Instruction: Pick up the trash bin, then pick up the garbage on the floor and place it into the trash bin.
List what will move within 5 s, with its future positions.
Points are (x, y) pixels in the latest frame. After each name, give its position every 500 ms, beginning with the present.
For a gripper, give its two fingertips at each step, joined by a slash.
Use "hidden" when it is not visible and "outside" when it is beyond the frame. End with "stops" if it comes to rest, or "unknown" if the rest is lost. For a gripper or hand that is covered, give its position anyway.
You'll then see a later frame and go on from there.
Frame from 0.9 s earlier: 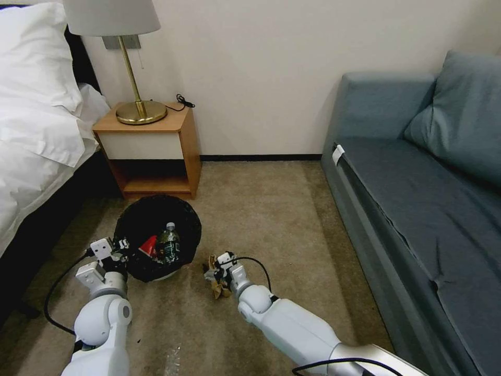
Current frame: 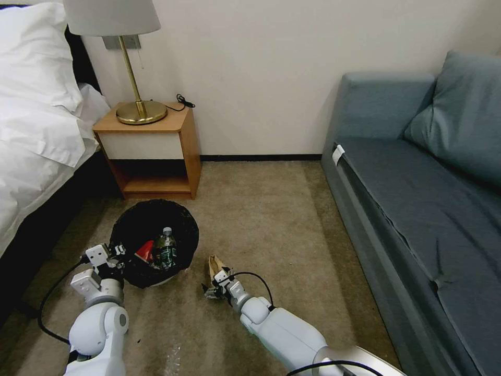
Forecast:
white trash bin with black liner: (154, 244) (154, 243) (155, 242) (155, 242) (156, 240) (158, 238) (162, 237) (163, 236) (162, 235) (161, 234) (161, 226)
crumpled brown paper bag: (218, 277) (218, 277) (218, 278) (223, 261) (228, 235) (209, 195) (169, 198) (160, 218) (160, 229) (159, 240) (161, 232)
robot's left gripper: (117, 240)/(118, 239) (117, 239)/(118, 238) (117, 238)/(118, 238) (118, 238)/(120, 238) (119, 236)/(121, 236) (123, 237)/(125, 237) (127, 232)/(128, 231) (127, 231)/(128, 230) (127, 230)/(129, 230) (125, 230)/(127, 230) (127, 224)/(128, 224)
robot's right gripper: (223, 268)/(203, 285) (224, 273)/(211, 284) (219, 277)/(217, 279) (220, 275)/(220, 275) (231, 231)/(231, 231) (222, 182)/(222, 182) (159, 201)/(159, 201) (167, 217)/(163, 219) (177, 213)/(156, 222) (211, 179)/(180, 187) (285, 191)/(257, 189)

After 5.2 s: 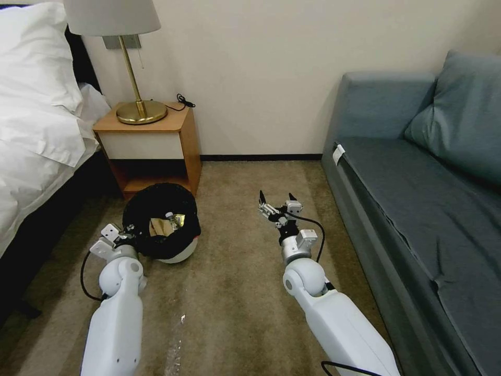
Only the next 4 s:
robot's left gripper: (131, 225)/(132, 224) (135, 227)/(136, 226) (129, 227)/(133, 223) (115, 228)/(130, 214) (108, 209)/(139, 201) (126, 209)/(157, 208) (128, 212)/(159, 212) (128, 212)/(159, 212) unknown
robot's right gripper: (289, 196)/(261, 194) (291, 202)/(264, 200) (292, 203)/(264, 201) (289, 204)/(260, 202) (316, 195)/(286, 195) (344, 205)/(312, 203) (348, 207)/(315, 205) (349, 208)/(316, 205) unknown

